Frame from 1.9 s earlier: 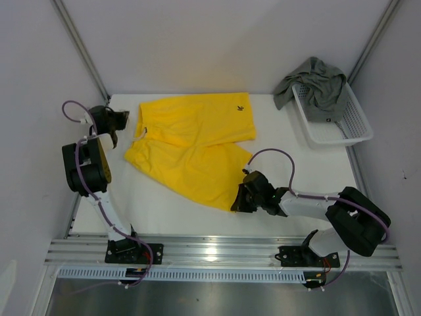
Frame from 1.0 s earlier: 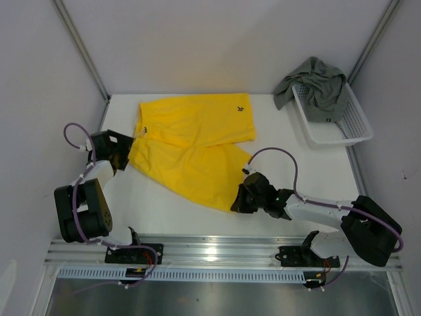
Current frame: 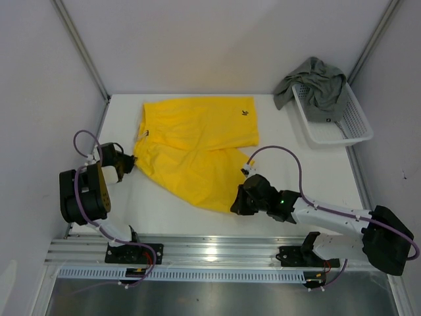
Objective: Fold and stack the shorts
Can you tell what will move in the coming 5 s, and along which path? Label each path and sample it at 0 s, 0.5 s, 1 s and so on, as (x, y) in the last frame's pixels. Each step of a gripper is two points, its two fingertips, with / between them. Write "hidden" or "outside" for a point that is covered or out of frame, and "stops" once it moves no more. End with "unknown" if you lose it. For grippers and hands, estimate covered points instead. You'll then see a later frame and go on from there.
yellow shorts: (199, 147) (197, 156) (197, 154) (197, 146) (197, 138) (199, 135) (201, 139) (201, 147) (200, 153) (197, 156) (191, 150)
robot's left gripper: (135, 159)/(135, 159) (133, 175)/(133, 175) (124, 166)/(124, 166) (116, 138)/(116, 138) (121, 133)/(121, 133) (122, 120)/(122, 120) (121, 130)/(121, 130) (126, 156)/(126, 156) (123, 152)/(123, 152) (121, 136)/(121, 136) (130, 134)/(129, 115)
robot's right gripper: (231, 209)/(231, 209) (241, 204)/(241, 204) (245, 169)/(245, 169) (245, 138)/(245, 138) (236, 111)/(236, 111) (238, 107)/(238, 107) (244, 125)/(244, 125) (255, 158)/(255, 158) (254, 146)/(254, 146) (250, 121)/(250, 121) (234, 110)/(246, 117)

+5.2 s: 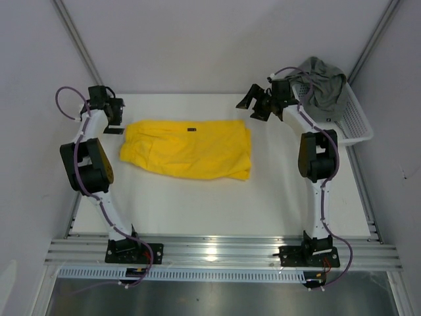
yellow shorts: (189, 148) (189, 148) (189, 148) (189, 149) (190, 153) (191, 159) (191, 161) (192, 161) (198, 160) (209, 159) (210, 160)
robot's left gripper: (124, 128)/(124, 108) (123, 135)/(130, 114) (129, 150)/(141, 133) (130, 149)/(143, 133) (130, 150)/(142, 134) (130, 151)/(142, 135) (130, 151)/(142, 136) (129, 151)/(143, 136) (134, 160)/(147, 144) (133, 154)/(147, 138) (136, 139)/(149, 125)
robot's right gripper: (237, 108)/(250, 116) (240, 138)/(252, 143) (241, 160)/(253, 164) (240, 163)/(243, 164) (239, 165)/(239, 165) (238, 197)/(238, 197) (238, 173)/(253, 176) (241, 163)/(250, 167) (259, 161)/(259, 161) (248, 146)/(263, 150) (204, 154)/(213, 155)

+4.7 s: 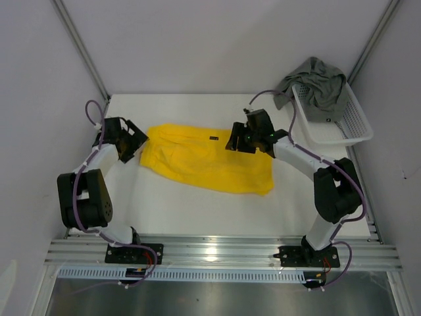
yellow shorts: (209, 159) (210, 160) (221, 160) (235, 159) (236, 159) (238, 158) (242, 159) (245, 159) stops
robot's left gripper: (134, 154)/(148, 139) (139, 135)/(152, 122) (148, 147)/(160, 135) (163, 149)/(176, 137) (160, 148)/(173, 136) (159, 163)/(172, 151) (165, 170)/(178, 159) (168, 165)/(180, 153) (168, 163)/(178, 152) (163, 161)/(172, 150) (169, 164)/(179, 154)
robot's right gripper: (227, 147)/(238, 149) (202, 163)/(208, 164) (220, 169)/(224, 169) (224, 154)/(231, 155) (196, 152)/(198, 153) (198, 161)/(199, 161) (204, 162)/(205, 162) (209, 163)/(212, 164) (191, 146)/(193, 146) (185, 158)/(187, 159) (189, 149)/(193, 150)

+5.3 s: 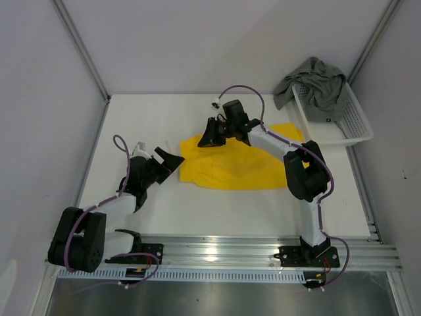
yellow shorts: (248, 159) (249, 160) (249, 161) (248, 162) (244, 166) (235, 167) (224, 166) (213, 166) (215, 167) (217, 167) (221, 170)
robot's left gripper: (172, 169)/(183, 158) (179, 180)/(191, 168) (182, 176)/(194, 164) (186, 168)/(196, 157) (191, 158)/(191, 158) (181, 143)/(182, 143) (176, 140)/(177, 140) (180, 141)/(180, 141) (179, 140)/(179, 140) (182, 140)/(183, 140) (193, 141)/(193, 141)
robot's right gripper: (199, 146)/(200, 146) (205, 165)/(205, 165) (205, 166)/(205, 166) (203, 166)/(203, 166) (203, 166)/(204, 166) (214, 165)/(215, 165) (212, 179)/(212, 179) (192, 179)/(192, 179) (200, 167)/(200, 167) (251, 160)/(255, 162) (256, 170)/(266, 173)

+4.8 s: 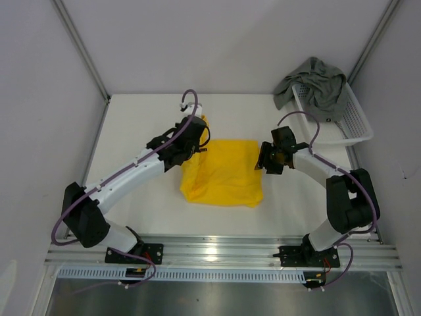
yellow shorts: (219, 169) (223, 173) (228, 175) (230, 176) (234, 177) (234, 176) (234, 176) (235, 176) (237, 176) stops
robot's left gripper: (191, 140)/(191, 140) (206, 146)/(206, 146) (225, 156)/(225, 156) (227, 159)/(227, 159) (228, 160)/(240, 160) (253, 159)/(272, 161) (225, 151)/(242, 151) (219, 152)/(236, 153) (214, 152)/(231, 153) (214, 152)/(230, 154) (216, 142)/(233, 146)
robot's right gripper: (256, 168)/(266, 171) (258, 173)/(260, 174) (258, 173)/(258, 173) (259, 174)/(259, 174) (266, 165)/(271, 166) (262, 169)/(272, 175) (252, 166)/(263, 171) (252, 173)/(252, 174) (255, 161)/(255, 161) (263, 186)/(263, 186) (257, 179)/(269, 182)

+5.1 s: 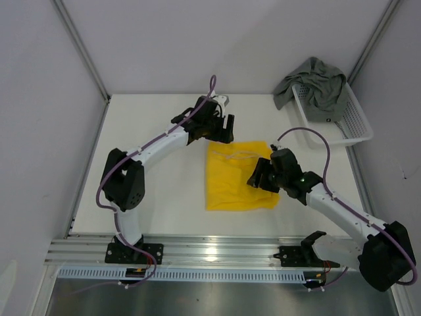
yellow shorts: (240, 176) (240, 176) (240, 176) (240, 176) (241, 172) (240, 168) (225, 166) (193, 169) (171, 175) (164, 176) (141, 179)
robot's left gripper: (216, 136)/(233, 140) (221, 143)/(236, 147) (222, 144)/(237, 148) (222, 146)/(236, 150) (216, 151)/(230, 154) (217, 153)/(230, 155) (214, 160)/(214, 160) (162, 174)/(162, 174) (131, 181)/(148, 169) (124, 171)/(141, 159) (122, 170)/(139, 158)
robot's right gripper: (249, 182)/(260, 185) (242, 191)/(258, 204) (244, 191)/(255, 209) (243, 193)/(250, 207) (263, 190)/(263, 190) (267, 181)/(267, 181) (261, 172)/(261, 172) (215, 171)/(215, 171) (197, 169)/(206, 170) (190, 171)/(194, 171) (165, 179)/(166, 179)

